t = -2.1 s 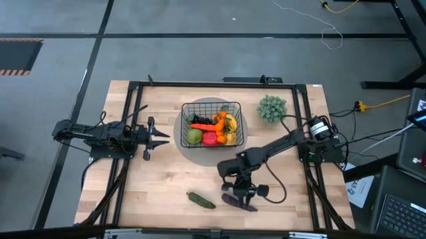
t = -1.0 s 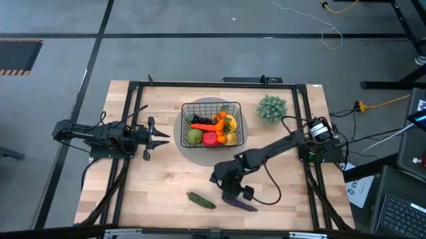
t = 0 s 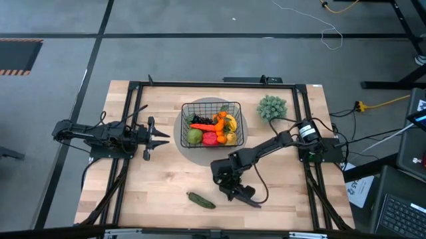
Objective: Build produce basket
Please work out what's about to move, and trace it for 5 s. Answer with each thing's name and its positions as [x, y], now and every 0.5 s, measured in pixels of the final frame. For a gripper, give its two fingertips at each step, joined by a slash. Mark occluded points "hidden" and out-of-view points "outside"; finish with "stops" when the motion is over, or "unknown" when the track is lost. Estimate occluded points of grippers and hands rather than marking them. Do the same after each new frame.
purple eggplant: [244, 198] [251, 183] [252, 187] [253, 187] [252, 187] [247, 180] [244, 177] [242, 174] stops
robot's right gripper: [231, 200]/[229, 199] [234, 185]/[233, 184] [242, 186]/[242, 186] [265, 184]/[265, 184] [263, 192]/[263, 192] [249, 185]/[249, 185] [245, 181]/[245, 181] [261, 179]/[261, 178] [268, 171]/[268, 171] [270, 168]/[270, 168] [260, 162]/[260, 159]

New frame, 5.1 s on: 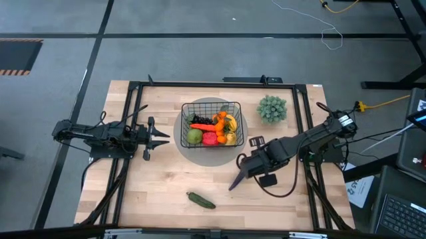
purple eggplant: [242, 174] [242, 174] [242, 174] [242, 174] [242, 174] [242, 174] [242, 173] [242, 172] [242, 171] [242, 169] [238, 161]
robot's right gripper: [257, 165]/[256, 160] [244, 174]/[242, 165] [246, 176]/[243, 168] [241, 181]/[238, 173] [243, 184]/[239, 177] [244, 182]/[239, 175] [244, 178]/[240, 171] [244, 178]/[240, 172] [244, 178]/[241, 171] [243, 176]/[242, 173] [239, 166]/[237, 163]

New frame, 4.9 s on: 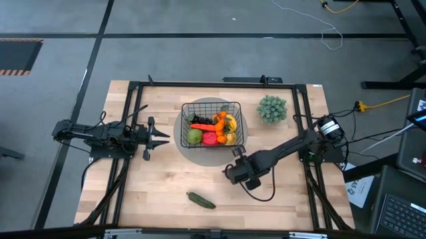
purple eggplant: [239, 163] [234, 151] [216, 130] [207, 119] stops
robot's right gripper: [240, 169]/[239, 166] [235, 153]/[233, 150] [223, 130]/[221, 126] [208, 121]/[208, 117] [207, 123]/[207, 119] [207, 124]/[207, 119] [209, 117]/[209, 112] [209, 119]/[209, 110] [207, 135]/[206, 126] [227, 159]/[225, 150] [248, 173]/[246, 163]

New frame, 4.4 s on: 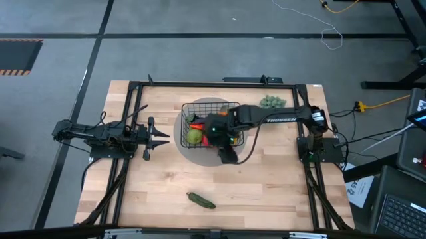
green cucumber: [201, 200] [201, 200] [201, 200] [201, 200] [201, 200] [205, 198] [209, 196] stops
robot's right gripper: [216, 156]/[214, 147] [246, 168]/[245, 159] [229, 175]/[225, 165] [176, 183]/[172, 173] [171, 192]/[168, 185] [180, 197]/[180, 197] [178, 186]/[178, 186] [178, 163]/[178, 163] [211, 190]/[211, 190] [228, 213]/[228, 213] [215, 214]/[215, 214]

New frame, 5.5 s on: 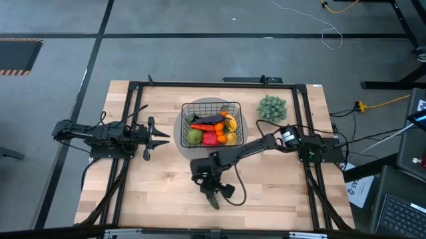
green cucumber: [210, 196] [218, 187] [229, 173] [232, 162] stops
robot's right gripper: [209, 200]/[209, 200] [217, 189]/[217, 189] [230, 177]/[230, 177] [246, 175]/[246, 175] [254, 174]/[254, 174] [252, 163]/[252, 162] [265, 152]/[265, 152] [264, 152]/[263, 148] [244, 164]/[241, 157] [231, 166]/[228, 160] [230, 166]/[227, 160]

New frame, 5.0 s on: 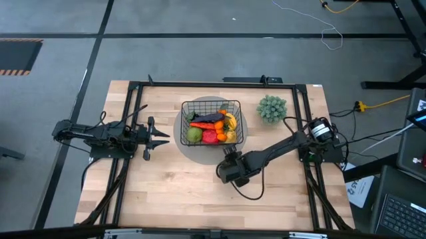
green cucumber: [231, 160] [231, 160] [231, 160] [231, 160] hidden hidden [232, 161] [235, 158] [243, 142] [242, 125] [242, 108]
robot's right gripper: [230, 166]/[227, 160] [230, 168]/[227, 162] [227, 170]/[225, 164] [229, 170]/[226, 159] [233, 167]/[231, 157] [232, 167]/[232, 161] [231, 167]/[231, 162] [234, 165]/[233, 160] [240, 146]/[240, 142] [240, 128]/[240, 123] [239, 113]/[239, 107]

